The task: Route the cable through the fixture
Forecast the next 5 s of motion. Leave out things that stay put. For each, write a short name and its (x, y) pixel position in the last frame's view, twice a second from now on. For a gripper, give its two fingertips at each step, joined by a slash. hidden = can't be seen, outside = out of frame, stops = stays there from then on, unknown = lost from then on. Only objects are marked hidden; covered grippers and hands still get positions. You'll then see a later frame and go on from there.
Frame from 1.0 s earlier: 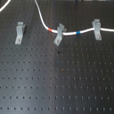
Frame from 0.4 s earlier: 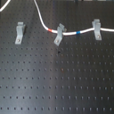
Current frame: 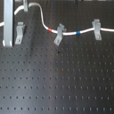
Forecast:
white cable with colored bands: (51, 30) (51, 31) (52, 31) (53, 32) (53, 32) (53, 32) (53, 32) (54, 33) (54, 34) stops
robot gripper: (26, 11)/(27, 9) (21, 17)/(22, 14) (17, 27)/(18, 25) (13, 25)/(14, 23) (15, 28)/(16, 26) (15, 34)/(16, 31) (15, 36)/(16, 33) (9, 33)/(11, 30) (11, 35)/(13, 33) stops

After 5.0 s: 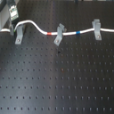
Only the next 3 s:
robot gripper: (12, 35)/(14, 32) (14, 35)/(15, 33) (13, 34)/(15, 32) (12, 30)/(13, 28) (10, 26)/(12, 24) (10, 25)/(11, 23) (8, 24)/(10, 22)

